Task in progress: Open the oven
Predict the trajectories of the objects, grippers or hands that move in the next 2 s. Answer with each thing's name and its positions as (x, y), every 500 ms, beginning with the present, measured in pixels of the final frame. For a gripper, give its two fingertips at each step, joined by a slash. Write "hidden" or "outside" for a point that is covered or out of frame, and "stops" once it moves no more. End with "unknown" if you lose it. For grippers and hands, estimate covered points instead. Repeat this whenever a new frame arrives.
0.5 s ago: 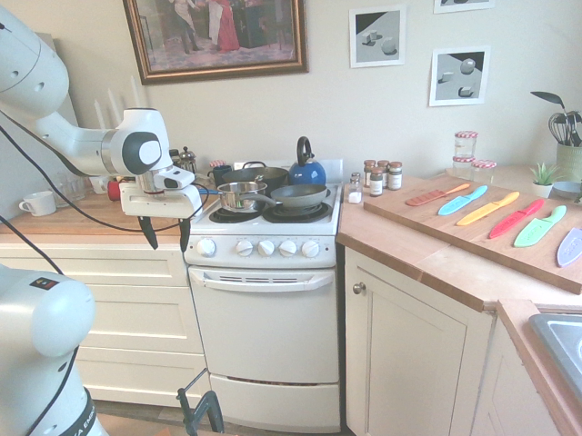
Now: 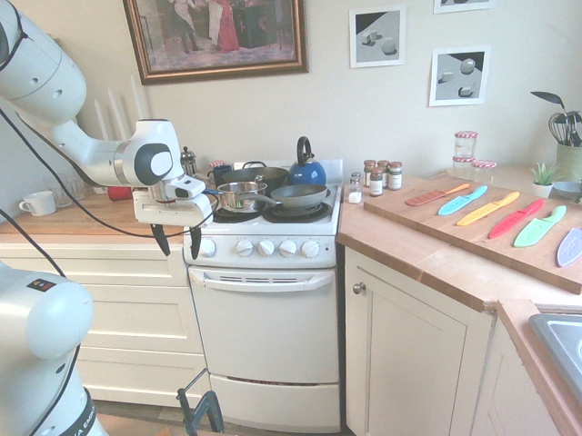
robot gripper: (167, 255)/(195, 259) (201, 264)/(226, 268) (222, 266)/(246, 269) (229, 279)/(255, 281) (236, 292)/(263, 292)

